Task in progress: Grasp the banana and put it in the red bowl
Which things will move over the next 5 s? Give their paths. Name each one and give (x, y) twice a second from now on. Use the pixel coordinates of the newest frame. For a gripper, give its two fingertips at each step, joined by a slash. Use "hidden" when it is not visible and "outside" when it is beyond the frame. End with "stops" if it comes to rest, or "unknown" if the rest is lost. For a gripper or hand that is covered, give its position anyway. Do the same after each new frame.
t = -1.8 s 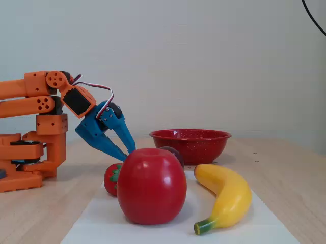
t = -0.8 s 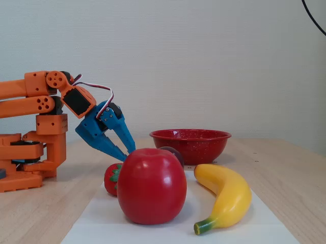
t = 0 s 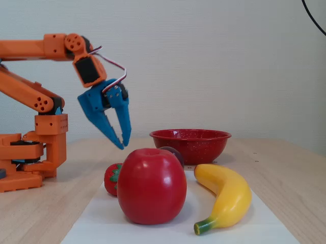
yellow banana: (228, 198) (228, 198) (228, 198) (228, 198) (228, 198) (228, 198) (228, 198) (228, 198) (219, 197) (209, 197) (204, 195)
blue robot gripper: (122, 149)/(126, 146) (139, 128)/(143, 126) (167, 119)/(173, 116) (184, 128)/(210, 126) (194, 147)/(248, 138) (195, 165)/(268, 147) (191, 180)/(268, 166) (195, 194)/(267, 183) (199, 198)/(252, 195) (202, 196)/(238, 201) (197, 194)/(235, 199)

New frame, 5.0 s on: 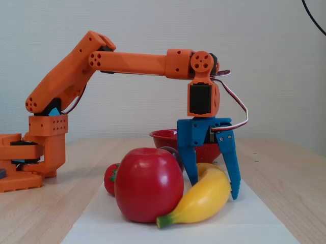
yellow banana: (204, 195) (201, 145) (190, 104) (179, 84) (181, 101) (189, 124) (191, 129) (190, 129) (190, 129) (191, 129) (197, 129)
blue robot gripper: (197, 194)/(235, 199) (197, 145)/(231, 146) (185, 106)/(216, 103) (173, 91)/(198, 83) (176, 110)/(197, 99) (182, 129)/(206, 117) (180, 123)/(199, 116) (176, 99)/(184, 96) (164, 76)/(167, 73) (153, 79)/(156, 74) (148, 113)/(150, 108)

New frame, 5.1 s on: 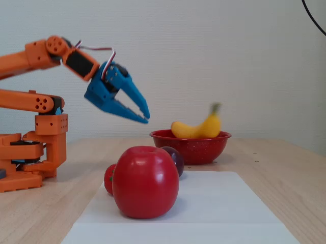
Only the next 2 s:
blue robot gripper: (148, 123)/(149, 118) (157, 136)/(158, 131) (136, 157)/(140, 151) (131, 162)/(135, 156) (130, 162)/(135, 156)

